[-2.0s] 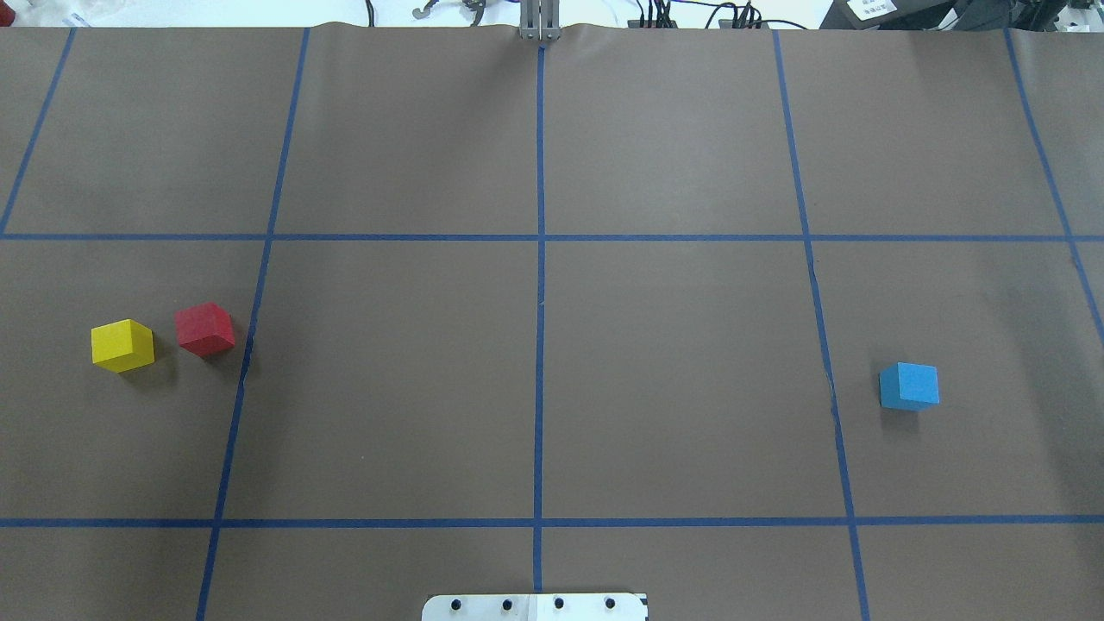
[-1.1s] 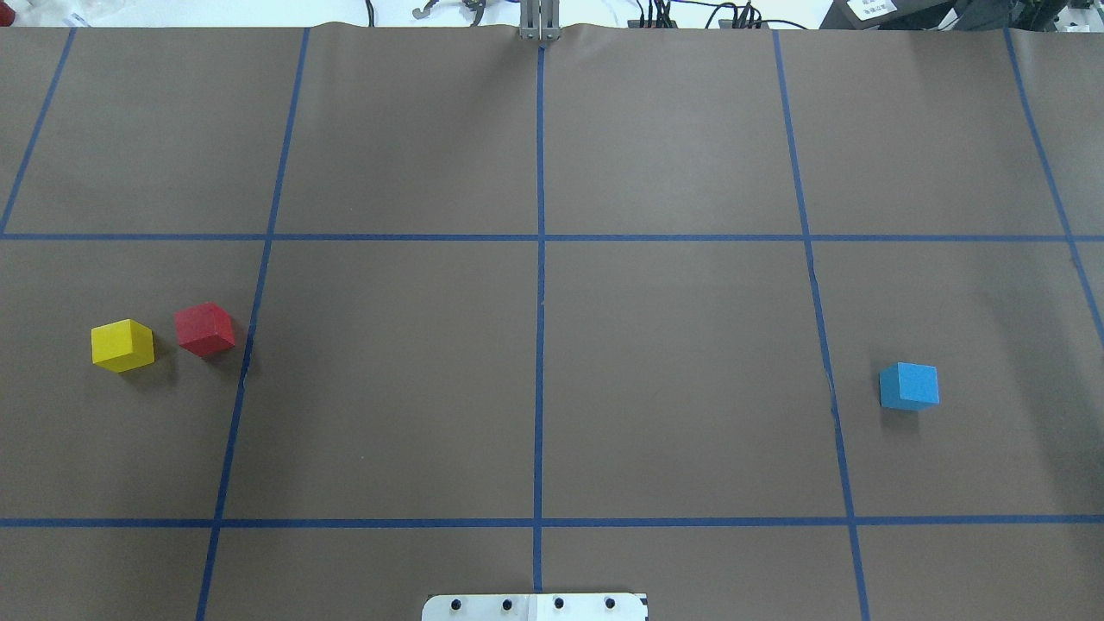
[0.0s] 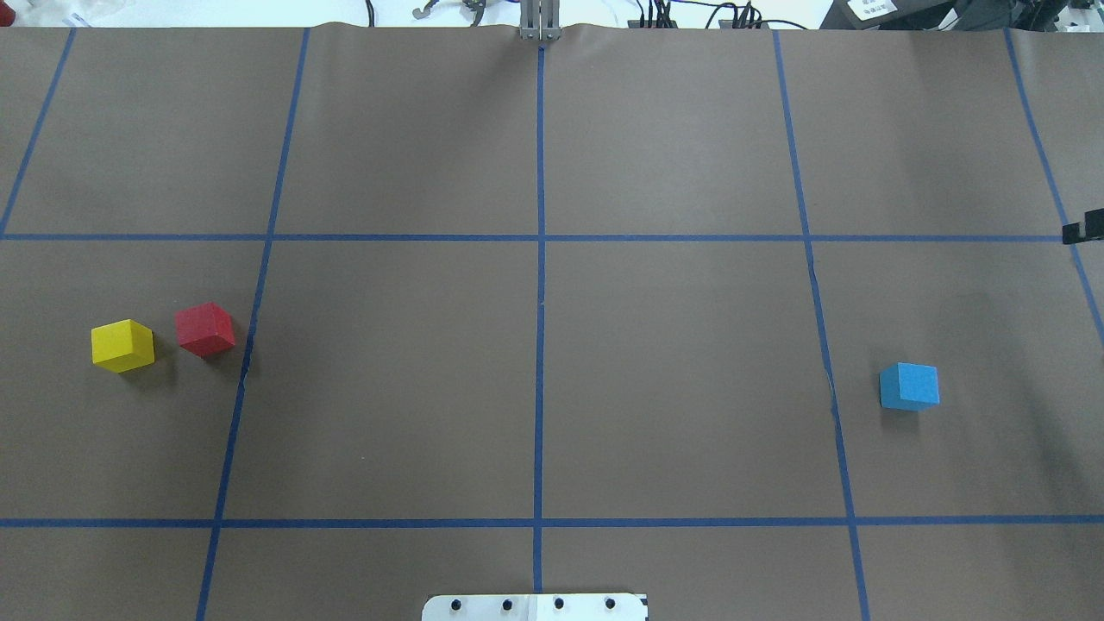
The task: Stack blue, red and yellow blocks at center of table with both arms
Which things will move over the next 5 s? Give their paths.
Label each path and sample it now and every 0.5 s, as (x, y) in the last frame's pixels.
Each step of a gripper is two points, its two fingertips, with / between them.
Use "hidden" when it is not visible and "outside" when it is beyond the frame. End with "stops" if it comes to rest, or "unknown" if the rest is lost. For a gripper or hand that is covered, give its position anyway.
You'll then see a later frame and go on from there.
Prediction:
blue block: (909, 386) (909, 386) (909, 386) (909, 386) (890, 381) (796, 351) (730, 331) hidden hidden hidden (540, 310)
robot's right gripper: (1048, 236)/outside (920, 308)/(985, 318) (878, 351)/(943, 357) (871, 366)/(935, 369) (870, 378)/(915, 379) (828, 371)/(863, 371) (655, 313)/(689, 310) (540, 282)/(576, 281) (520, 300)/(556, 301) (514, 305)/(551, 307) (504, 267)/(567, 272)

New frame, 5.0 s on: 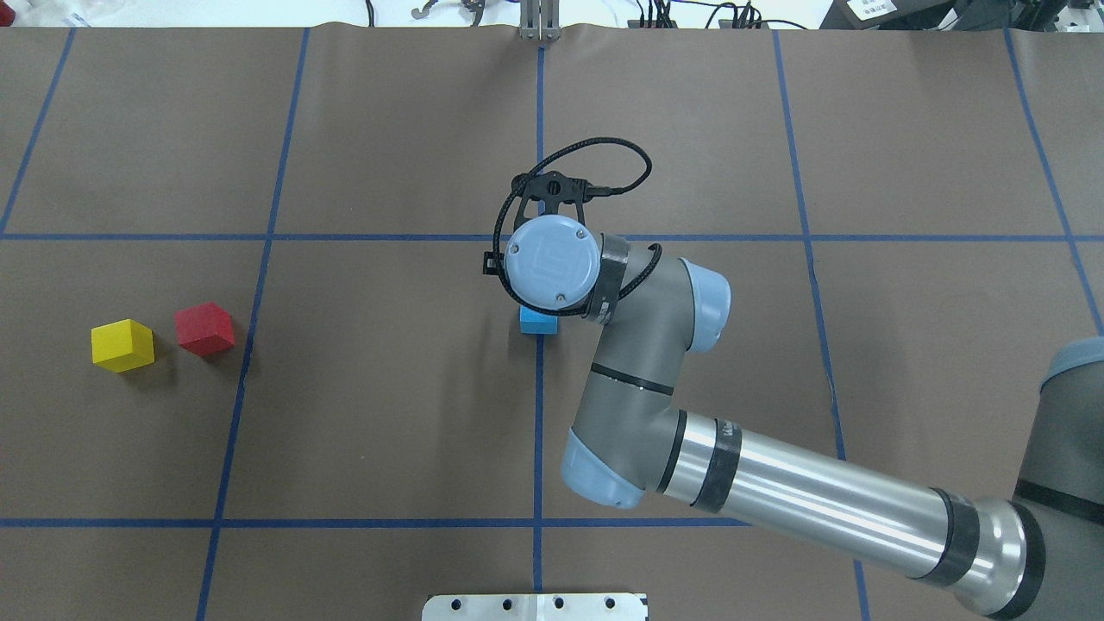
red block: (205, 330) (205, 330) (205, 330) (205, 330) (205, 330) (206, 330) (209, 329) (232, 320) (321, 286) (456, 261) (526, 278)
robot's left gripper: outside outside outside/(34, 192) (105, 282)/(175, 278) (154, 319)/(222, 313) (166, 321)/(232, 316) (186, 328)/(248, 325) (208, 325)/(245, 326) (302, 285)/(342, 288) (445, 259)/(485, 262) (511, 278)/(550, 282)
robot's right gripper: (506, 262)/(569, 268) (638, 127)/(706, 131) (868, 67)/(935, 56) (1045, 78)/(1102, 60) (1102, 97)/outside (1102, 98)/outside (1102, 98)/outside (1102, 97)/outside outside outside outside

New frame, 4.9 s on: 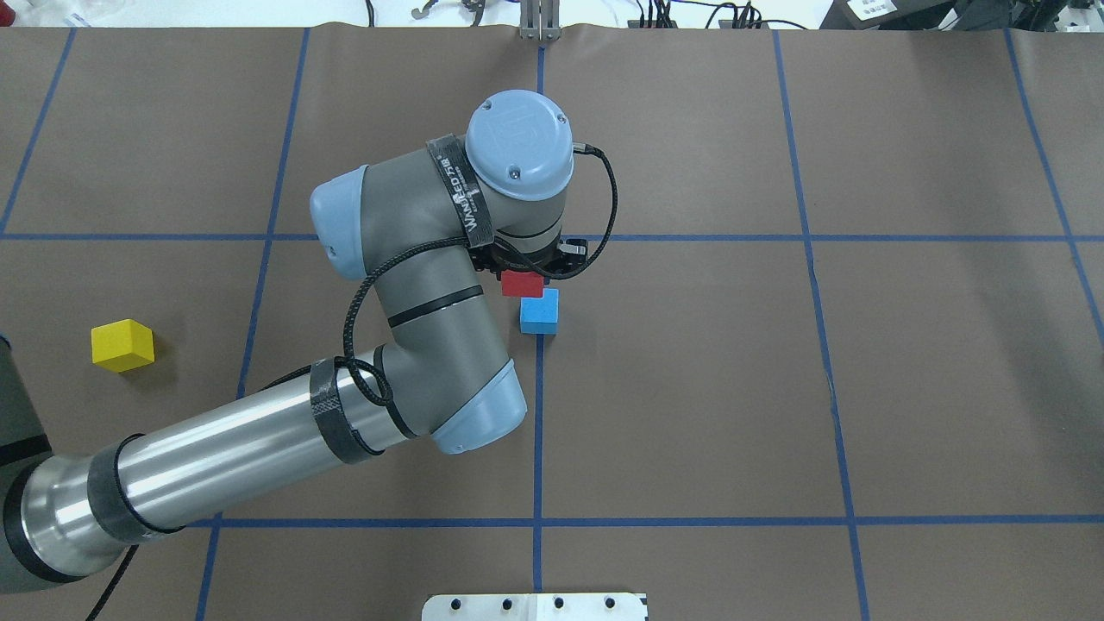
red block: (523, 274) (537, 289) (538, 294) stops
robot's left gripper: (504, 273)/(544, 276) (520, 288)/(558, 293) (522, 291)/(559, 298) (520, 294)/(557, 301) (520, 294)/(556, 301) (520, 294)/(556, 302) (519, 295)/(564, 305) (513, 281)/(574, 293) (369, 241)/(439, 262) (114, 248)/(184, 276) (36, 292)/(113, 285)

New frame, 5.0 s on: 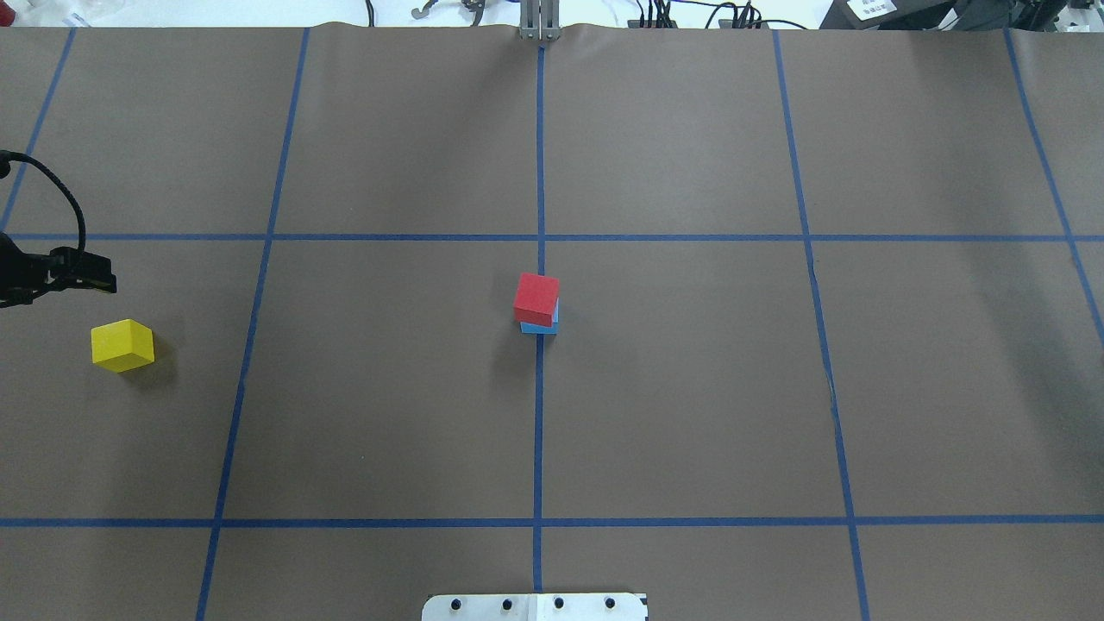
yellow block: (122, 345) (122, 345) (122, 345) (124, 344) (136, 334) (258, 259) (415, 234) (498, 256) (522, 264) (526, 277) (530, 287)
robot's left gripper: (36, 293)/(113, 285) (74, 334)/(146, 317) (93, 344)/(160, 333) (98, 346)/(152, 341) (121, 335)/(161, 334) (242, 253)/(287, 254) (400, 229)/(447, 233) (481, 250)/(525, 256) (505, 257)/(546, 264) (510, 271)/(550, 281) (513, 280)/(553, 291)

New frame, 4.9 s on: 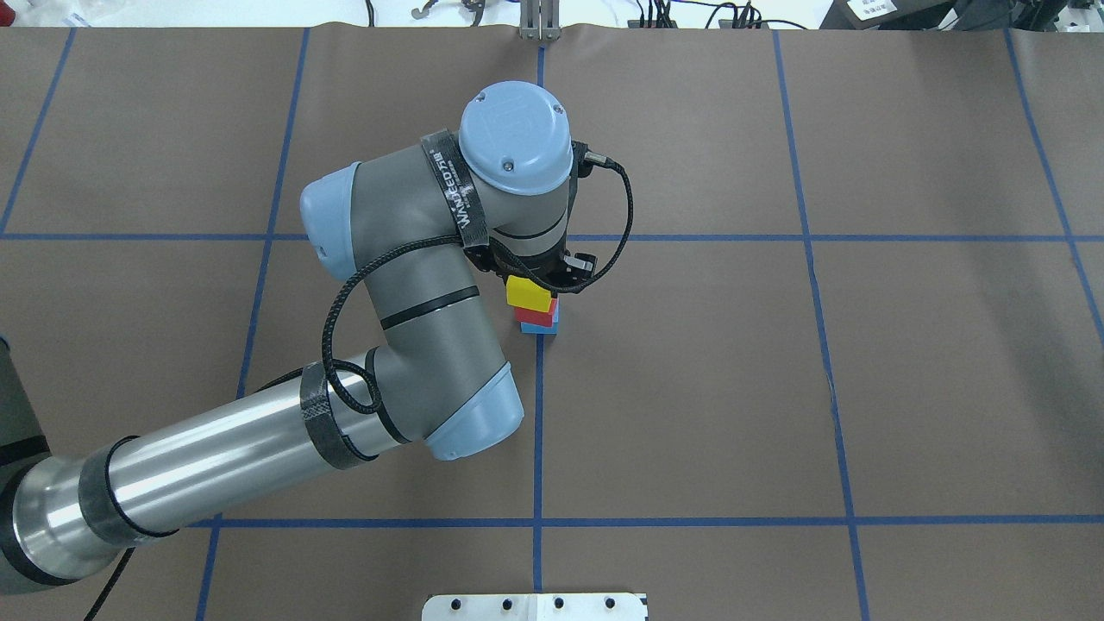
robot's left gripper: (513, 279)/(554, 290) (514, 281)/(554, 291) (516, 281)/(556, 291) (512, 278)/(563, 291) (495, 256)/(565, 272) (308, 143)/(387, 171) outside outside outside outside outside

